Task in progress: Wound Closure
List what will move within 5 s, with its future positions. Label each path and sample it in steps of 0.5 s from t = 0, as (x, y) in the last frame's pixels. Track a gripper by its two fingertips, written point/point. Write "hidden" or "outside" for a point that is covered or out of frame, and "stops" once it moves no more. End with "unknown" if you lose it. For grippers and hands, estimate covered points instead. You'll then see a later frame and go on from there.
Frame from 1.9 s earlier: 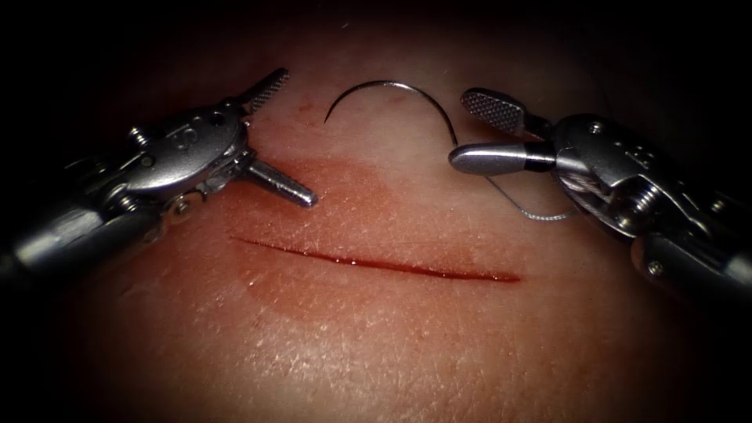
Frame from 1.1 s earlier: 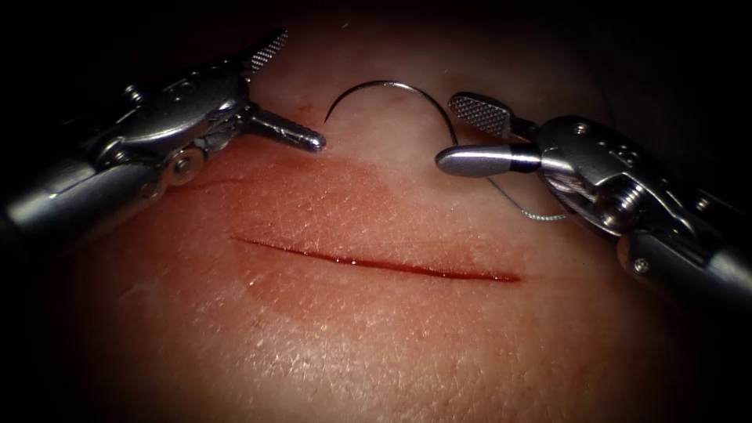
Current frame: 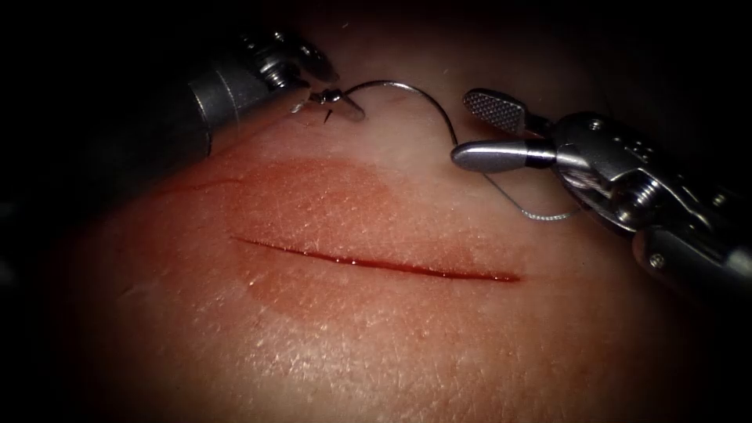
curved metal suture needle: (399, 99) (403, 105) (301, 61) (347, 135) (358, 150) (366, 155) (373, 160) (365, 159) (347, 153) (325, 143) (298, 149)
braided suture thread: (555, 188) (557, 183) (394, 18) (355, 21) (364, 28) (374, 30) (384, 32) (347, 44) (280, 63) (219, 74) (177, 87)
left gripper: (333, 78)/(362, 116) (349, 102)/(356, 109) (274, 101)/(275, 107) (325, 180)/(325, 189) (340, 193)/(340, 204) (332, 179)/(332, 189) (324, 164)/(325, 173) (308, 162)/(309, 170) (288, 167)/(288, 176) (273, 188)/(273, 197) (280, 250)/(279, 259)
right gripper: (466, 98)/(452, 155) (458, 103)/(443, 161) (341, 142)/(320, 208) (419, 85)/(389, 132) (391, 56)/(357, 102) (386, 69)/(362, 102) (380, 82)/(367, 101) (363, 83)/(354, 98) (337, 75)/(330, 92) (309, 62)/(304, 82) (281, 67)/(275, 87)

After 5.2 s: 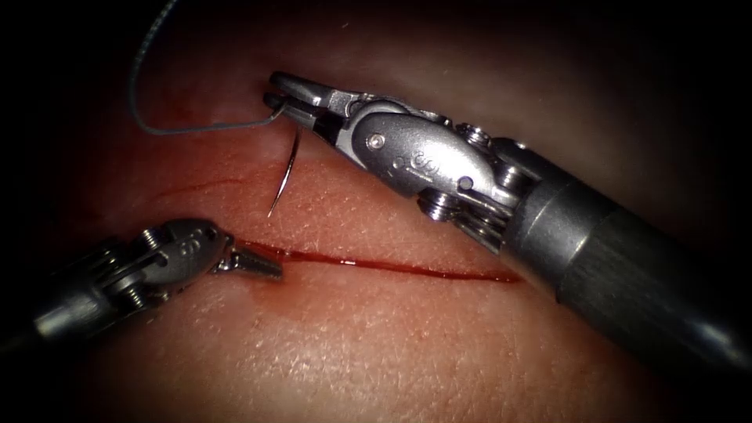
curved metal suture needle: (289, 160) (270, 174) (323, 139) (290, 167) (268, 182) (263, 197) (259, 221) (268, 216) (280, 215) (286, 215) (288, 219)
braided suture thread: (159, 100) (117, 159) (196, 139) (172, 151) (150, 170) (146, 184) (144, 202) (137, 163) (168, 125) (215, 89) (249, 75)
left gripper: (282, 269)/(281, 278) (280, 288)/(277, 297) (274, 294)/(270, 303) (272, 295)/(268, 304) (271, 297)/(268, 306) (271, 298)/(268, 307) (271, 298)/(268, 308) (270, 303)/(266, 313) (267, 313)/(262, 322) (267, 319)/(261, 328) (267, 321)/(261, 330)
right gripper: (271, 79)/(264, 99) (234, 119)/(234, 136) (290, 80)/(290, 99) (257, 116)/(257, 134) (231, 139)/(231, 155) (222, 157)/(224, 172) (215, 181)/(218, 197) (230, 161)/(229, 178) (251, 148)/(247, 165) (270, 140)/(264, 157) (280, 148)/(273, 163)

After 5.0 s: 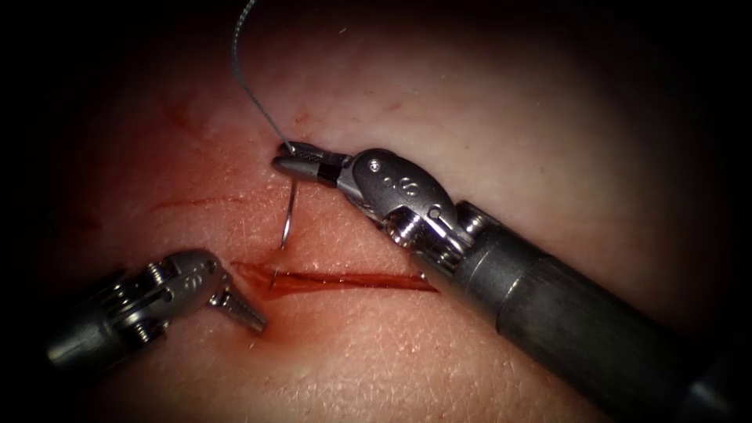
curved metal suture needle: (288, 219) (286, 234) (288, 228) (286, 230) (277, 237) (262, 246) (215, 200) (180, 148) (168, 119) (148, 102) (125, 80)
braided suture thread: (249, 75) (287, 80) (307, 74) (305, 77) (323, 80) (354, 85) (376, 121) (354, 152) (312, 166) (301, 169) (299, 165)
left gripper: (267, 321)/(261, 330) (259, 322)/(249, 338) (208, 286)/(166, 351) (242, 250)/(214, 317) (260, 247)/(242, 298) (266, 264)/(256, 290) (225, 184)/(223, 196) (191, 106)/(191, 114) (177, 76)/(177, 83) (141, 57)/(141, 64) (94, 35)/(94, 42)
right gripper: (280, 148)/(273, 163) (283, 177)/(276, 188) (288, 177)/(281, 188) (285, 181)/(278, 192) (289, 177)/(277, 198) (297, 169)/(276, 206) (270, 162)/(245, 212) (241, 173)/(220, 218) (241, 185)/(227, 224) (288, 169)/(272, 236) (263, 213)/(254, 270)

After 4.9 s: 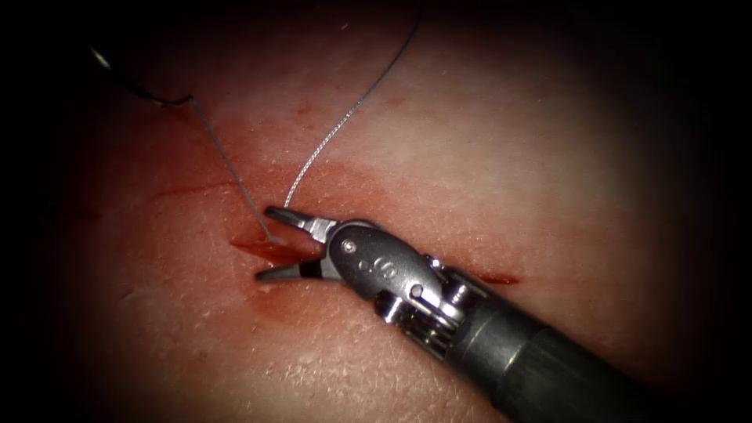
curved metal suture needle: (125, 80) (125, 80) (135, 94) (184, 127) (149, 106) (114, 77) (114, 78) (117, 82) stops
braided suture thread: (300, 165) (299, 165) (312, 148) (337, 147) (327, 189) (307, 170) (303, 168) (305, 168) (309, 151) (347, 123) (365, 159)
left gripper: (94, 35)/(94, 42) (94, 35)/(94, 42) (111, 39)/(111, 47) (155, 64)/(155, 72) (107, 51)/(107, 59) (66, 38)/(66, 45) (66, 40)/(66, 47) (70, 43)/(70, 50) stops
right gripper: (266, 210)/(255, 277) (252, 223)/(248, 243) (351, 155)/(348, 169) (436, 63)/(428, 90) (427, 114)/(404, 184) (387, 210)/(373, 267) (271, 253)/(273, 301) (265, 248)/(267, 304) (282, 254)/(282, 275) (443, 137)/(441, 150) (463, 126)/(456, 162)

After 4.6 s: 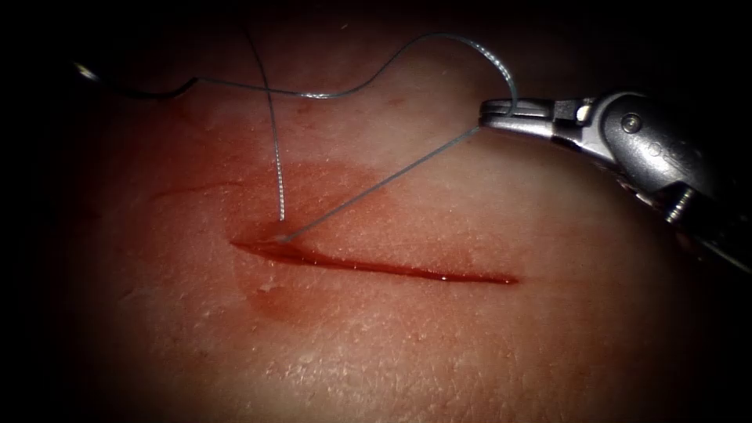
curved metal suture needle: (119, 85) (121, 85) (124, 86) (127, 86) (132, 88) (134, 88) stops
braided suture thread: (356, 118) (367, 169) (378, 220) (383, 242) (385, 244) (385, 242) (384, 243) (385, 244) (386, 244) (396, 230) (446, 182)
left gripper: (72, 45)/(72, 52) (75, 45)/(75, 52) (78, 45)/(78, 52) (82, 45)/(82, 52) (86, 46)/(86, 53) (88, 46)/(88, 53) stops
right gripper: (482, 107)/(479, 121) (459, 131)/(451, 172) (436, 155)/(422, 224) (387, 195)/(365, 267) (320, 246)/(290, 305) (266, 289)/(260, 301) (281, 274)/(254, 305) (286, 270)/(251, 308) (280, 274)/(259, 296) (298, 262)/(292, 272) (445, 233)/(439, 243)

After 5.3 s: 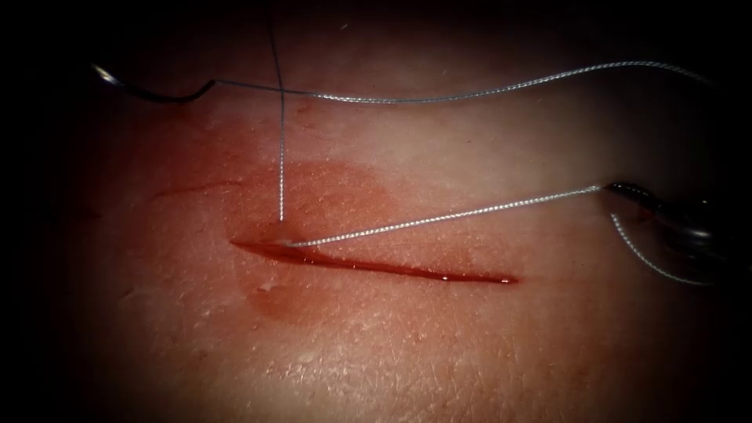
braided suture thread: (482, 165) (458, 174) (452, 179) (461, 202) (464, 208) (452, 176) (435, 159) (435, 155) (435, 158) stops
right gripper: (607, 184)/(602, 192) (665, 179)/(664, 202) (485, 233)/(444, 275) (335, 275)/(318, 294) (307, 286)/(300, 296) (536, 204)/(526, 214) (719, 176)/(714, 186) (740, 177)/(737, 187) outside outside outside

